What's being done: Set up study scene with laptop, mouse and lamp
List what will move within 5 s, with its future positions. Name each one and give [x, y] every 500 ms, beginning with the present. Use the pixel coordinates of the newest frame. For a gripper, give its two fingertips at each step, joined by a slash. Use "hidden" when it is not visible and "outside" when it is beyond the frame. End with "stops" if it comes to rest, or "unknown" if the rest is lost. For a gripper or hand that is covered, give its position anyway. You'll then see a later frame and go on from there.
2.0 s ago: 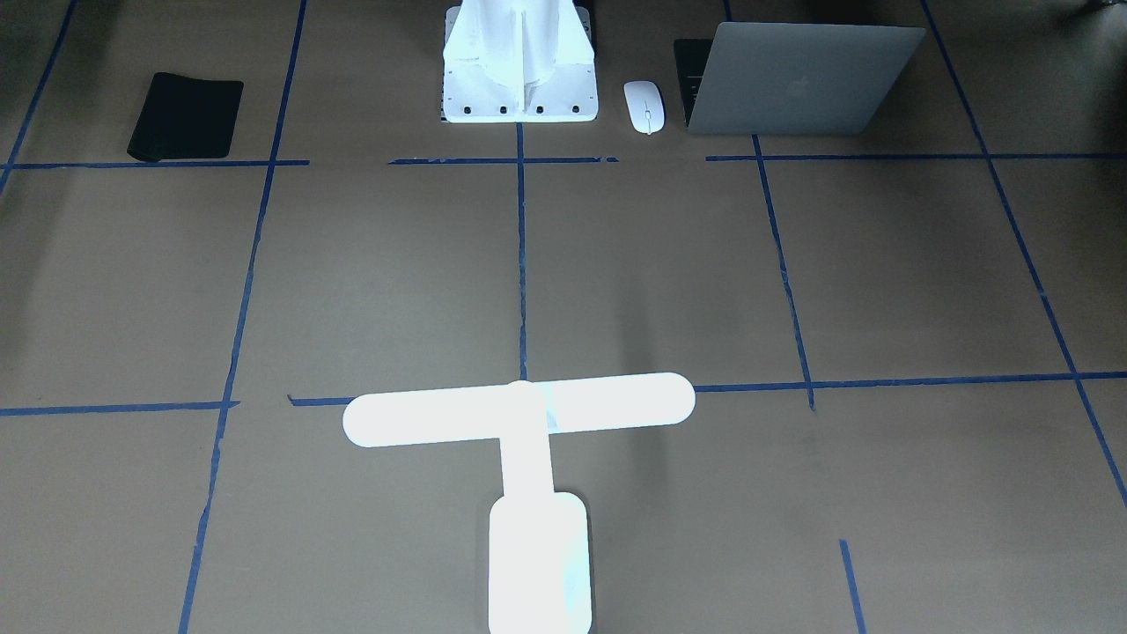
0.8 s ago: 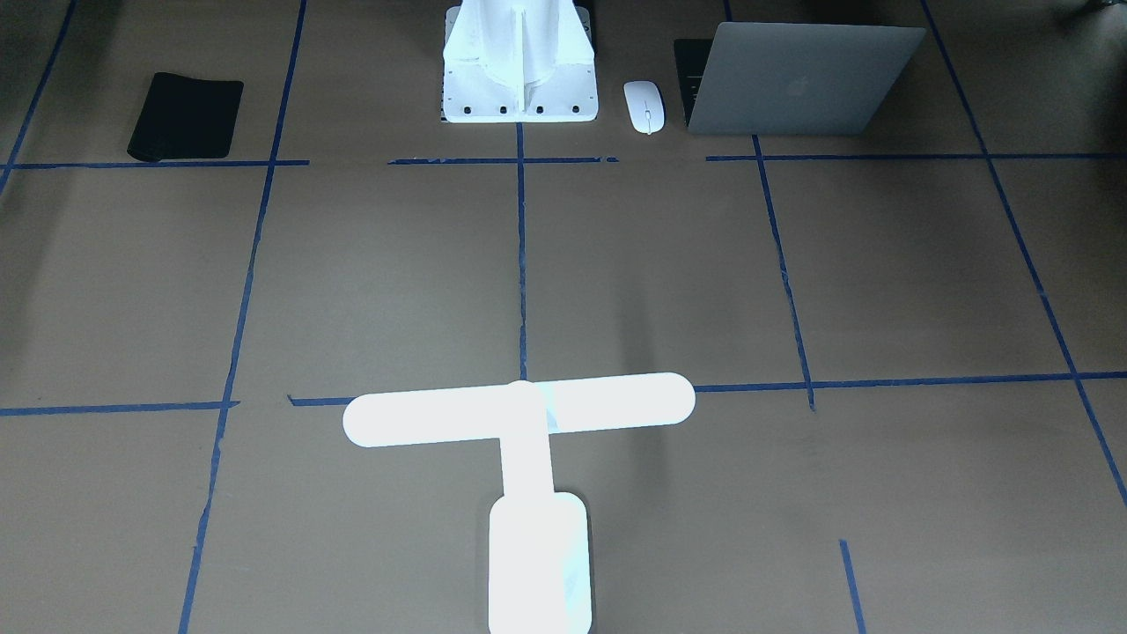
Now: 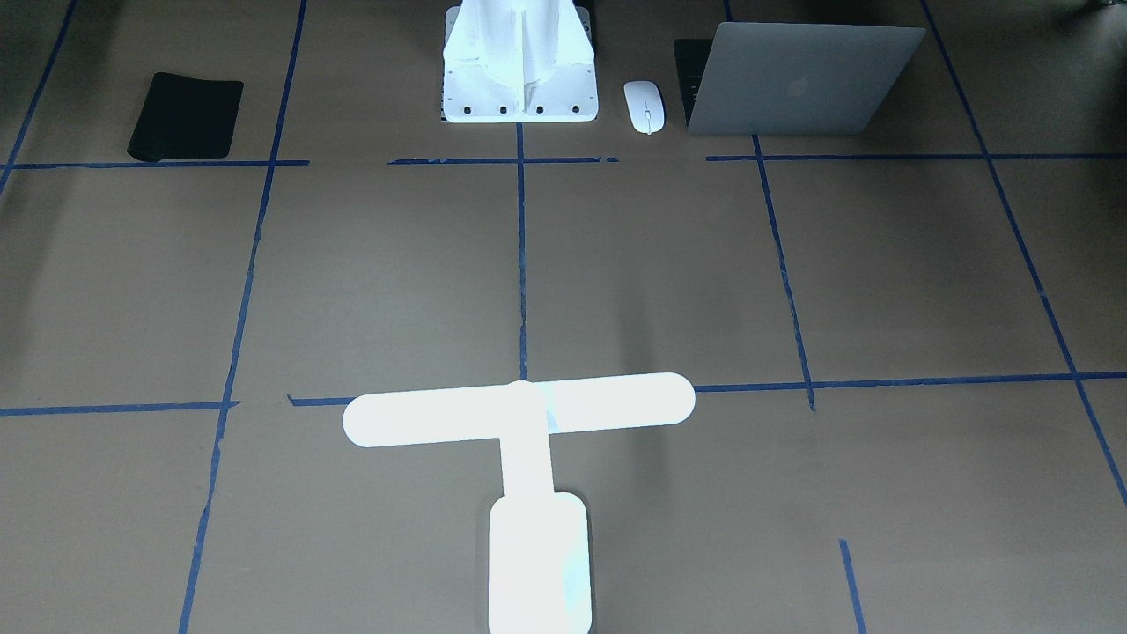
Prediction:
robot's left gripper: outside outside/[1121, 181] [1068, 126]/[1020, 143] [993, 63]/[953, 89] [916, 31]/[885, 66] [865, 24]/[844, 67] [873, 6]/[859, 53] outside/[837, 41] outside/[835, 42] [837, 2]/[825, 53] [812, 17]/[799, 66]

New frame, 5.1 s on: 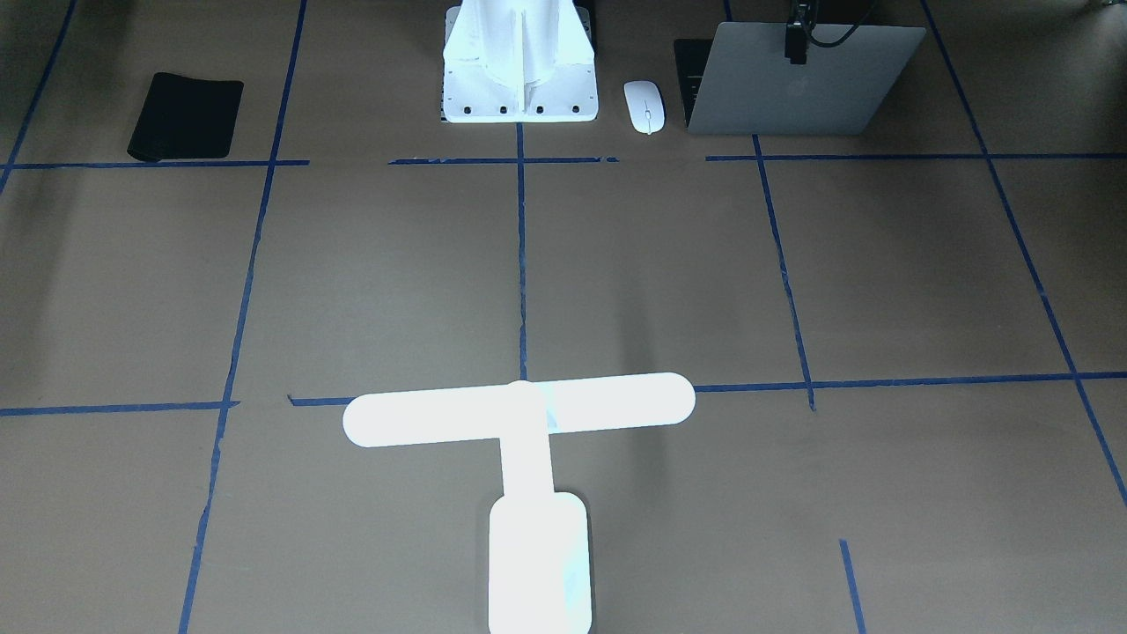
grey laptop: [792, 79] [792, 79] [801, 81] [813, 83] [821, 140] [829, 199] [817, 256] [748, 307] [646, 313] [588, 315] [569, 318]
robot's left gripper: [810, 17]/[797, 67] [808, 21]/[798, 68] [818, 46]/[815, 65] [834, 62]/[833, 65] [862, 79]/[863, 82] [892, 136]/[892, 138] [854, 238]/[854, 241] [775, 289]/[775, 293] [659, 303]/[659, 307] [579, 309]/[580, 312] [565, 316]/[565, 319]

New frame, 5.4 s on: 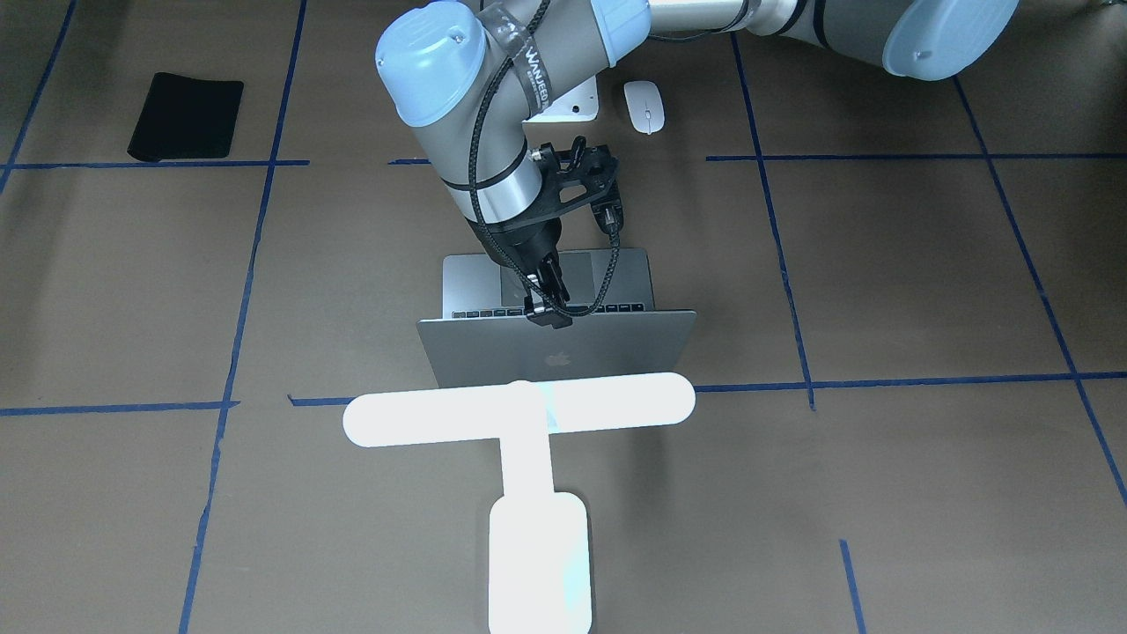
robot's left gripper: [563, 307]/[565, 329] [550, 268]/[553, 331] [565, 247]/[561, 309] [641, 190]/[616, 240] [685, 137]/[640, 172] [702, 96]/[649, 120] [706, 83]/[650, 102] [698, 78]/[641, 96] [693, 73]/[637, 90] stops
robot's right gripper: outside outside outside outside outside [5, 229]/outside [67, 175]/[12, 176] [113, 163]/[60, 161] [142, 141]/[90, 139] [158, 126]/[105, 124] [170, 119]/[117, 116]

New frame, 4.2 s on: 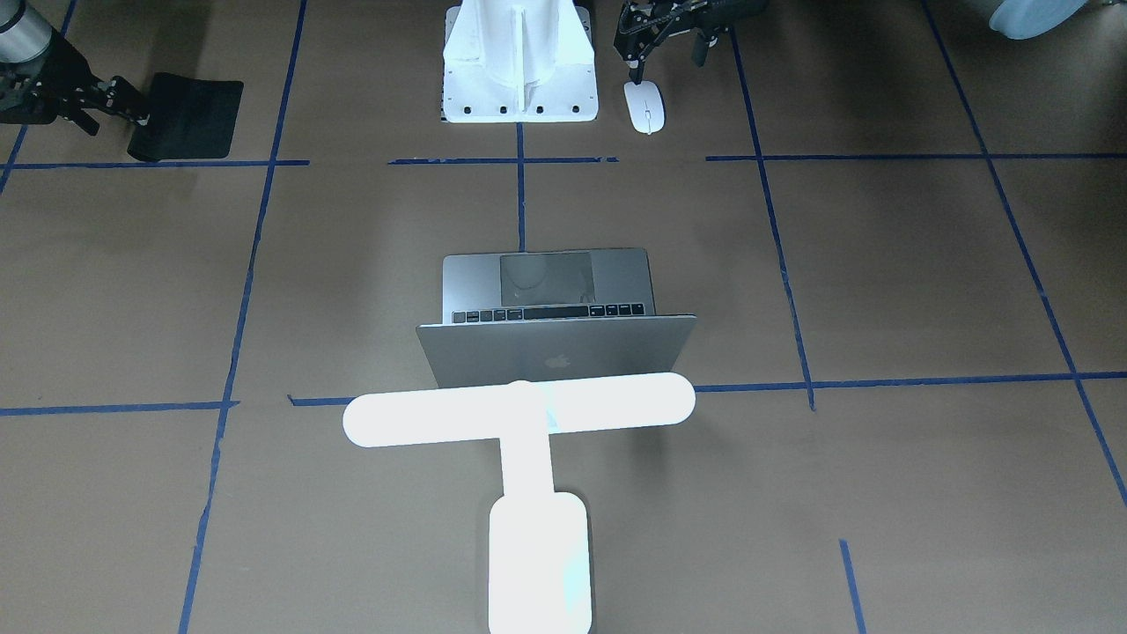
black mouse pad: [187, 118] [187, 118] [187, 118] [188, 119] [190, 120] [233, 154] [279, 189] [324, 229] [367, 281] [384, 319] [375, 326]
robot's right gripper: [149, 133]/[97, 131] [165, 122]/[112, 119] [172, 117]/[119, 114] [168, 119]/[134, 117] [155, 119]/[154, 119] [188, 124]/[187, 124] [226, 165]/[225, 165] [296, 214]/[295, 214] [344, 269]/[343, 269] [349, 310]/[349, 310] [351, 316]/[346, 316]

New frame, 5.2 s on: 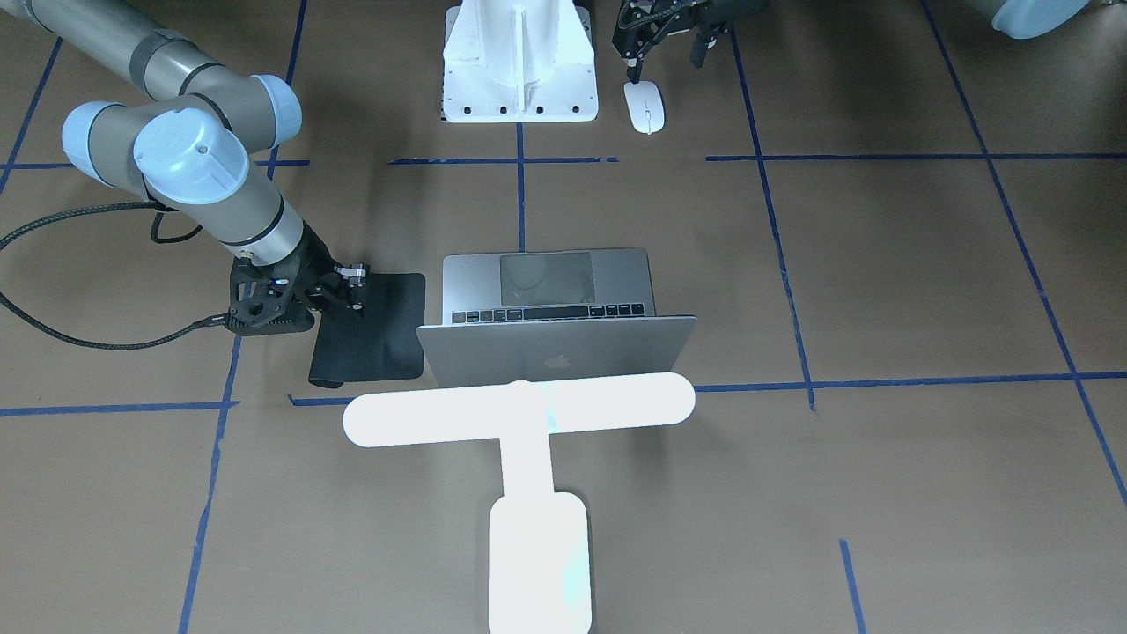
robot's left gripper: [691, 71]/[633, 86] [692, 72]/[633, 83] [677, 90]/[623, 95] [674, 90]/[623, 96] [673, 93]/[625, 101] [671, 98]/[623, 106] [666, 101]/[618, 108] [667, 111]/[618, 116] [668, 116]/[618, 122] stops
robot's right gripper: [358, 313]/[335, 315] [334, 314]/[271, 313] [271, 299]/[199, 295] [200, 276]/[118, 275] [165, 274]/[80, 275] [161, 275]/[75, 276] stops

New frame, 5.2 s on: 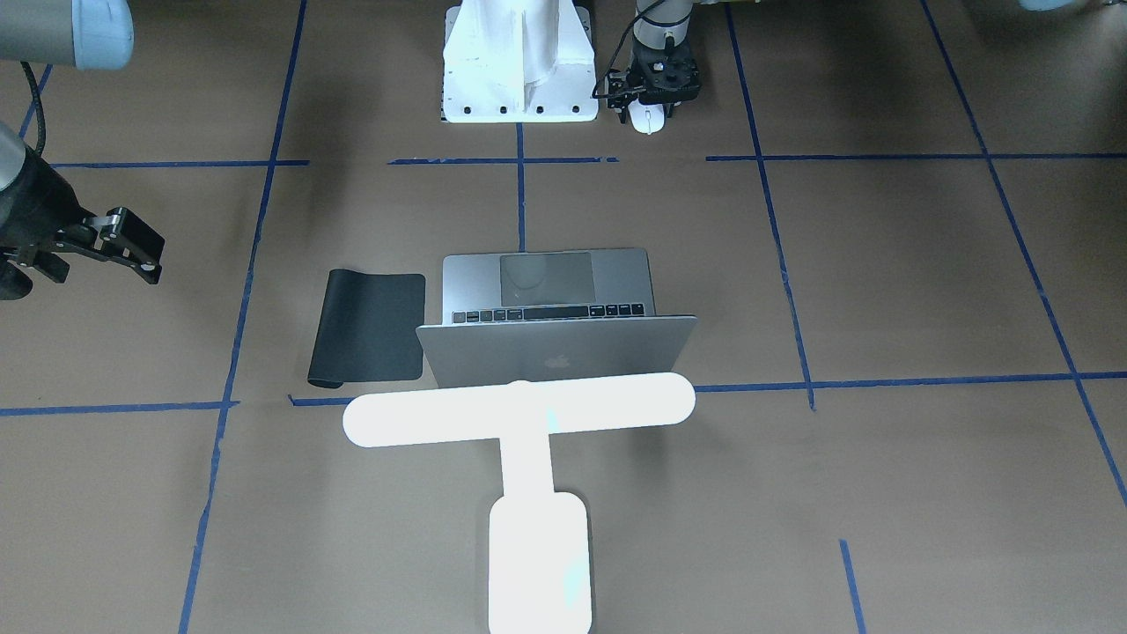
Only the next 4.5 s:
white computer mouse: [645, 106] [646, 125] [647, 143] [622, 169] [534, 209] [470, 250] [420, 290] [383, 322] [385, 330] [387, 337]
robot's left gripper: [663, 122]/[622, 127] [653, 123]/[624, 126] [667, 142]/[637, 145] [640, 181]/[606, 183] [548, 222]/[512, 225] [464, 259]/[426, 260] [403, 303]/[363, 303] [401, 336]/[362, 335] [406, 336]/[352, 335] [409, 331]/[341, 331]
robot's right gripper: [155, 276]/[70, 275] [154, 278]/[68, 276] [133, 279]/[46, 278] outside outside outside stops

